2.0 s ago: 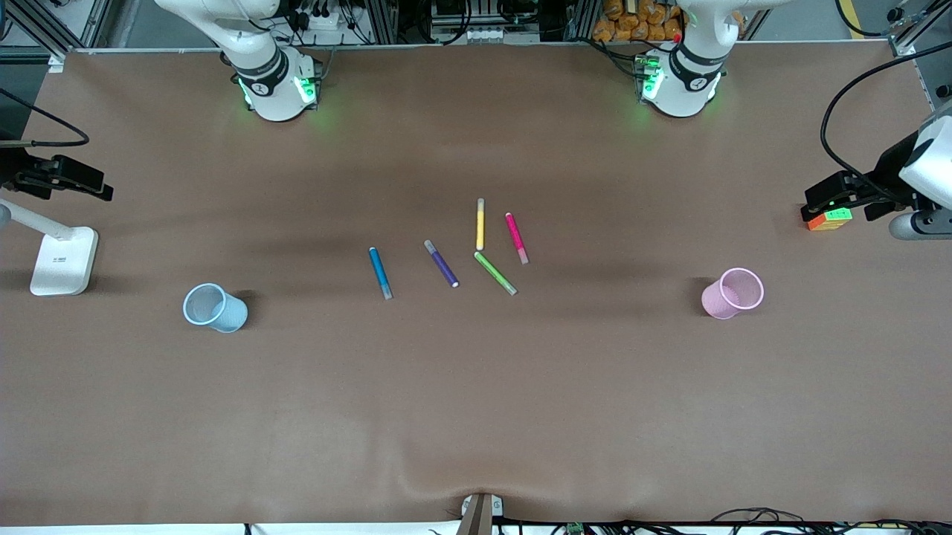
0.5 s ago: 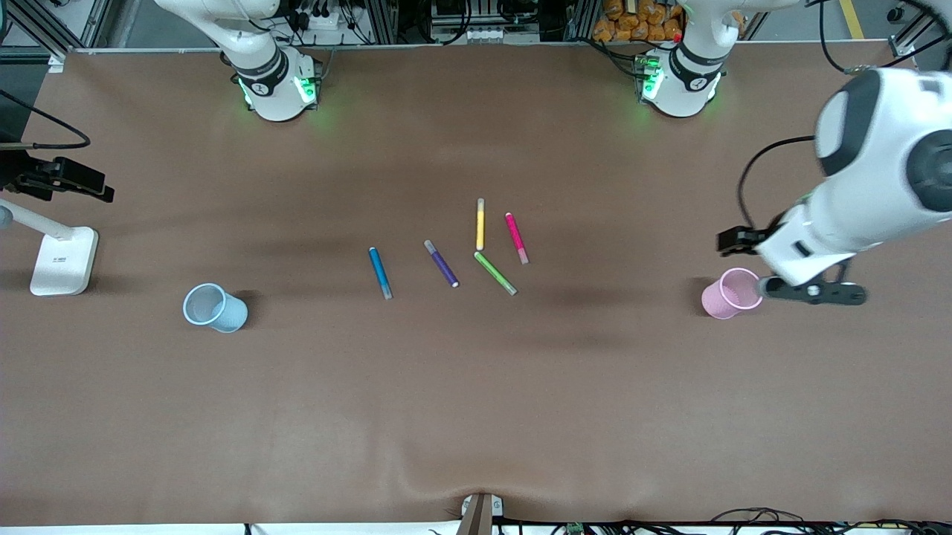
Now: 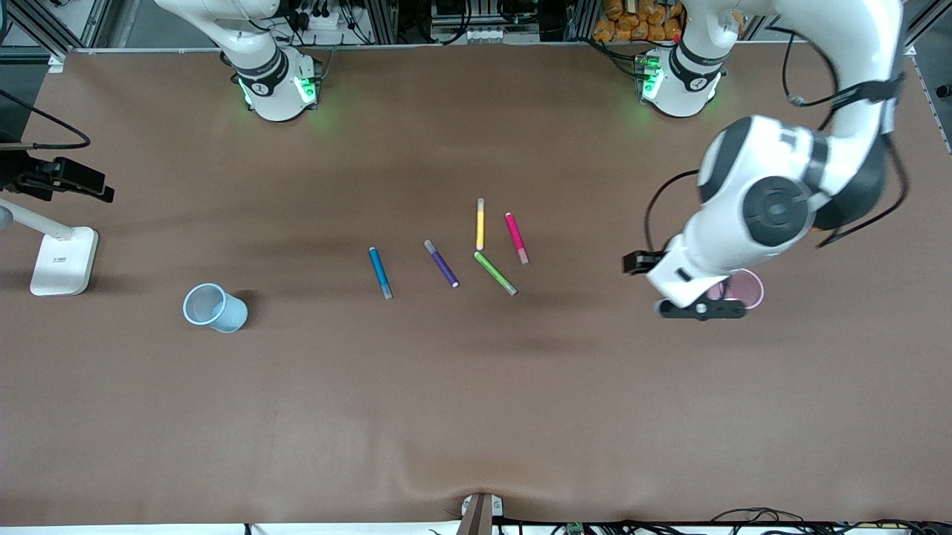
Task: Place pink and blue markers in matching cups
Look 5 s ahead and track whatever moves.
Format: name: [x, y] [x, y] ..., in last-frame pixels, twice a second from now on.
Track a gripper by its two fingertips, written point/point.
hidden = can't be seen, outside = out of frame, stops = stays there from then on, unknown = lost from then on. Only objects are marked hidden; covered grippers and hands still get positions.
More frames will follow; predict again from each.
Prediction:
pink marker: [516, 238] [516, 238] [516, 238] [516, 238] hidden hidden [515, 242] [540, 249] [605, 262] [682, 277] [755, 292]
robot's left gripper: [633, 272]/[683, 271] [565, 276]/[609, 270] [522, 270]/[561, 260] [515, 265]/[545, 256] [514, 263]/[540, 254] [514, 261]/[532, 255] [520, 261]/[526, 259] [539, 271]/[546, 269] [619, 295]/[626, 293] [696, 318]/[705, 316] [775, 328]/[784, 325]
robot's right gripper: [53, 195]/[110, 196] [54, 195]/[110, 197] [54, 196]/[110, 197] [54, 196]/[110, 197] [54, 196]/[110, 197] [54, 196]/[110, 197] [54, 196]/[110, 197] [54, 197]/[110, 198] [54, 198]/[111, 199] [57, 201]/[114, 201] [94, 215]/[150, 203]

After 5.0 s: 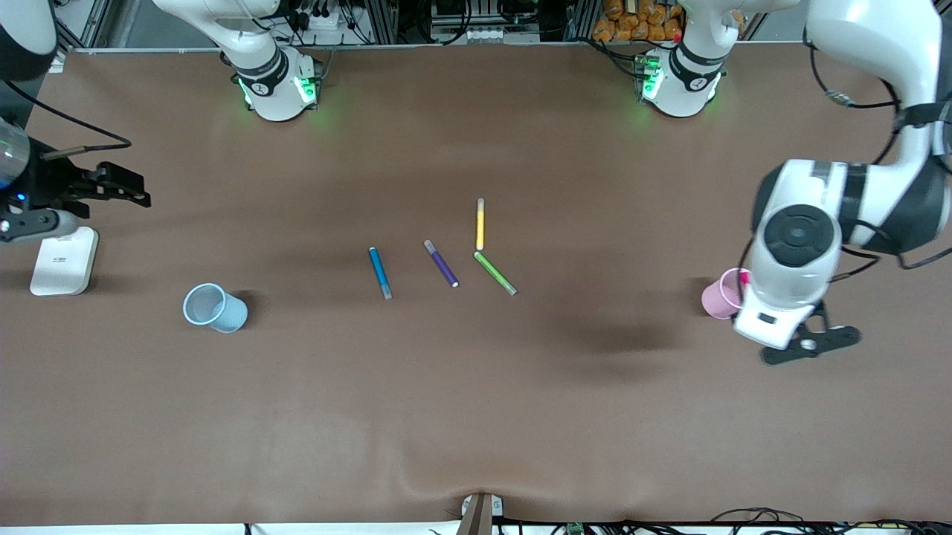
pink marker: [753, 291] [786, 304] hidden hidden hidden hidden hidden hidden hidden hidden [733, 296]
blue marker: [379, 272] [379, 272] [379, 272] [379, 272] [379, 272] hidden hidden hidden hidden hidden [335, 320]
robot's left gripper: [769, 328]/[778, 325] [805, 340]/[814, 338] [776, 323]/[784, 319] [778, 317]/[787, 313] [774, 316]/[781, 312] [765, 318]/[772, 314] [753, 322]/[777, 309] [746, 330]/[789, 307] [757, 330]/[805, 309] [740, 300]/[794, 282] [726, 245]/[782, 235]
robot's right gripper: [91, 213]/[148, 202] [166, 263]/[215, 239] [247, 291]/[288, 262] [306, 316]/[342, 289] [347, 309]/[381, 287] [367, 294]/[401, 275] [369, 295]/[402, 277] [378, 295]/[392, 286] [375, 303]/[381, 299] [358, 322]/[364, 317] [362, 324]/[369, 318]

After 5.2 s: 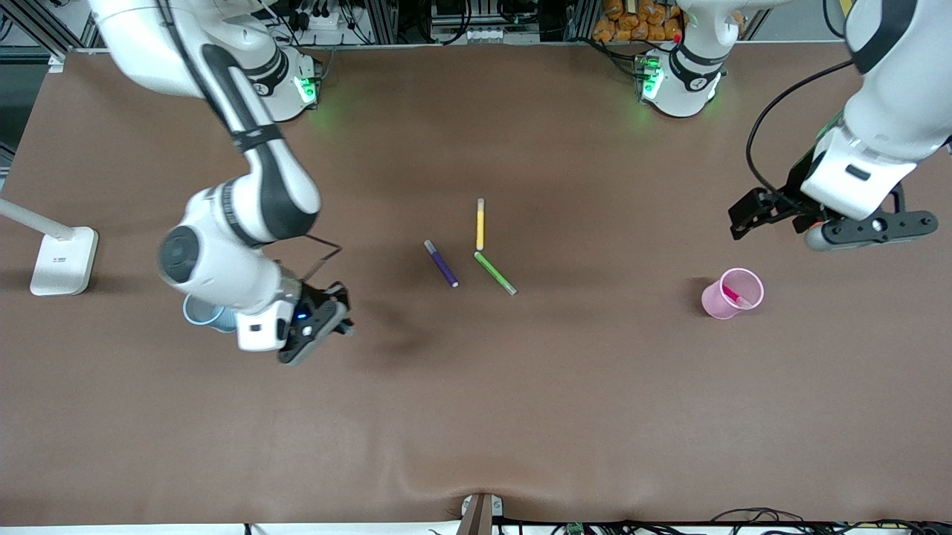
blue marker: [335, 320] [271, 330] [201, 314] [174, 302] [182, 298] [191, 298] [202, 303] [214, 309] stops
robot's left gripper: [737, 237]/[794, 230] [770, 226]/[826, 229] [771, 225]/[828, 229] [777, 224]/[834, 227] [816, 216]/[876, 214] [814, 210]/[873, 209] [804, 212]/[863, 212] [798, 216]/[857, 216] [801, 216]/[860, 216] [809, 215]/[870, 215] [812, 215]/[872, 215]
robot's right gripper: [344, 329]/[350, 323] [284, 341]/[288, 332] [216, 320]/[218, 311] [182, 307]/[184, 297] [188, 299]/[189, 291] [196, 295]/[197, 287] [201, 304]/[201, 279] [172, 309]/[175, 262] [133, 289]/[145, 240] [106, 255]/[136, 212] [86, 221]/[135, 197]

